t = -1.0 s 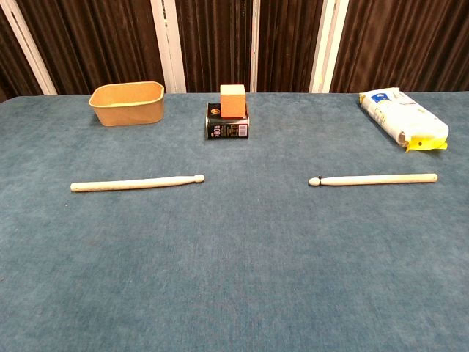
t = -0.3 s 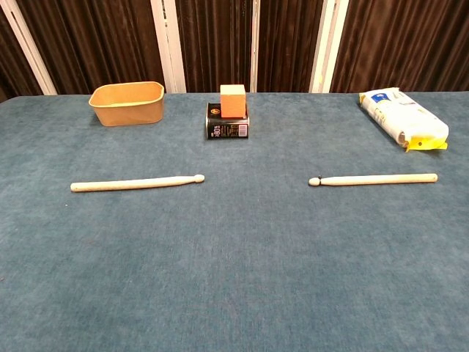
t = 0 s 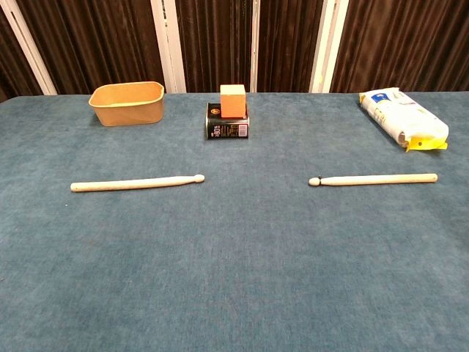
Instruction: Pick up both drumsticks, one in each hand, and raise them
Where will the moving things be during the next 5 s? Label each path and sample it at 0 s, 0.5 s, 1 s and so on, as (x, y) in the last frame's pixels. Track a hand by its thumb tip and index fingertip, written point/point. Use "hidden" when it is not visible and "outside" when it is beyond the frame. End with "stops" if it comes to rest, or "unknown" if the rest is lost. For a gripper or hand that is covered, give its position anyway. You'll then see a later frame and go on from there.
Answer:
wooden drumstick with black band: (373, 180) (373, 180) (373, 180) (373, 180) (373, 180) (373, 180) (373, 180) (370, 183) (351, 169) (347, 160) (348, 160)
right robot hand: outside (465, 164)/(443, 131) (421, 175)/(403, 150) (407, 182)/(394, 160) (401, 189)/(394, 171) (399, 188)/(395, 176) (406, 188)/(403, 173) (407, 191)/(411, 180) (391, 179)/(394, 167) (388, 172)/(391, 161) (389, 172)/(393, 161)

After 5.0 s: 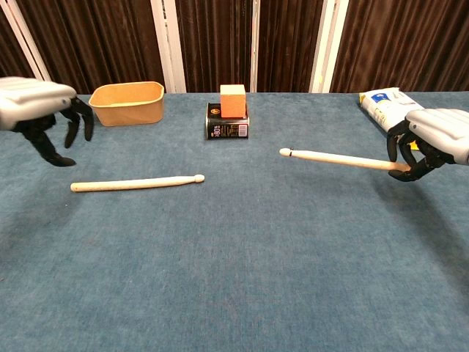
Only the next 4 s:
wooden drumstick with black band: (348, 160) (349, 159) (350, 160) (353, 161) (353, 161) (340, 137) (315, 97) (303, 63) (301, 48)
plain wooden drumstick: (137, 183) (137, 183) (137, 183) (137, 183) (138, 166) (167, 129) (215, 91) (239, 69) (241, 51)
left robot hand: (74, 163)/(89, 139) (111, 175)/(122, 159) (114, 186)/(125, 171) (115, 194)/(122, 180) (125, 180)/(125, 166) (150, 146)/(151, 130) (192, 111)/(194, 93) (215, 92)/(216, 72) (215, 76)/(215, 57)
right robot hand: (389, 172)/(393, 161) (390, 172)/(394, 161) (391, 173)/(395, 161) (394, 173)/(397, 162) (394, 173)/(397, 162) (381, 153)/(386, 141) (359, 119)/(365, 107) (345, 91)/(351, 79) (342, 79)/(351, 68)

